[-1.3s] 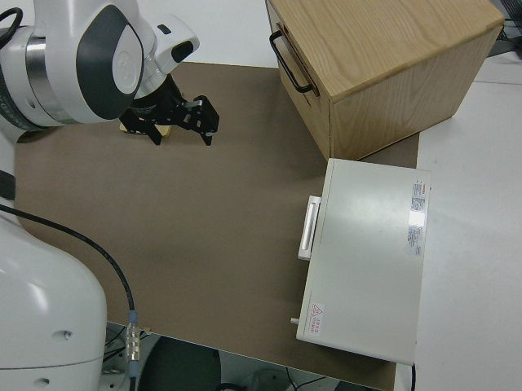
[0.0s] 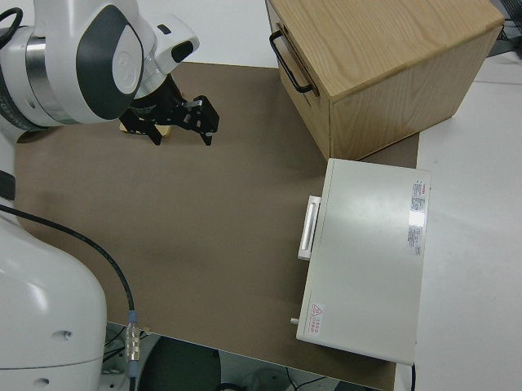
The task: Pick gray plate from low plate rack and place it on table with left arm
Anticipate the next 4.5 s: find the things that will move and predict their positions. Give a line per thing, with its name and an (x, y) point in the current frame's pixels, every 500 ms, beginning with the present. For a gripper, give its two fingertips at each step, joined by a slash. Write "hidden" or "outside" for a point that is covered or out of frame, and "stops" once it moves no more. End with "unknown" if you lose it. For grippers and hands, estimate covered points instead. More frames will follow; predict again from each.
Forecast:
gray plate: hidden hidden (12, 192) (20, 199) (27, 204) (33, 208) (38, 211) (40, 212) stops
left gripper: outside outside outside outside (8, 200)/(6, 203) (14, 203)/(11, 207) (20, 207)/(17, 210) (17, 206)/(15, 214) (11, 203)/(12, 217) outside

